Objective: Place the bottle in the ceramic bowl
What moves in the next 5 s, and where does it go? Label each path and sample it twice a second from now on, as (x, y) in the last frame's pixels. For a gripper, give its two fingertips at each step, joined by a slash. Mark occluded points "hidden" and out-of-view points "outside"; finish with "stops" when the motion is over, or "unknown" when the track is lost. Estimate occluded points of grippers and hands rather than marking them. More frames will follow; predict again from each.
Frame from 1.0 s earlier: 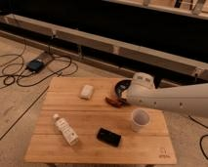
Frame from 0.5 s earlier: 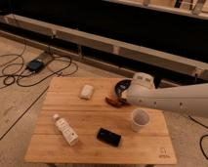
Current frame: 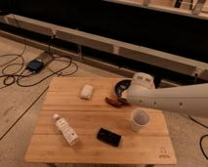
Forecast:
robot's right gripper: (124, 97)/(146, 98) (124, 97)/(146, 98) (124, 97)/(146, 98) (124, 97)/(146, 98) (124, 97)/(146, 98) (110, 102)/(132, 98) (86, 118)/(107, 108) (72, 133)/(92, 119) (66, 140)/(85, 123) (63, 141)/(80, 123) (62, 141)/(79, 124)

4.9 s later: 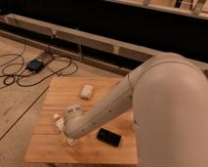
white plastic bottle: (66, 130) (66, 130) (76, 117) (86, 104) (96, 91) (106, 87) (115, 83) (125, 79) (130, 84) (131, 88) (130, 89)
robot's right gripper: (62, 141)/(79, 124) (63, 141)/(76, 126) (68, 135)/(71, 131) (76, 118)/(77, 117) (97, 97)/(99, 97) (109, 85)/(110, 85) (116, 82)/(118, 82) (126, 83)/(127, 83) (126, 89)/(137, 88) (122, 93)/(141, 90) (120, 93)/(138, 90)

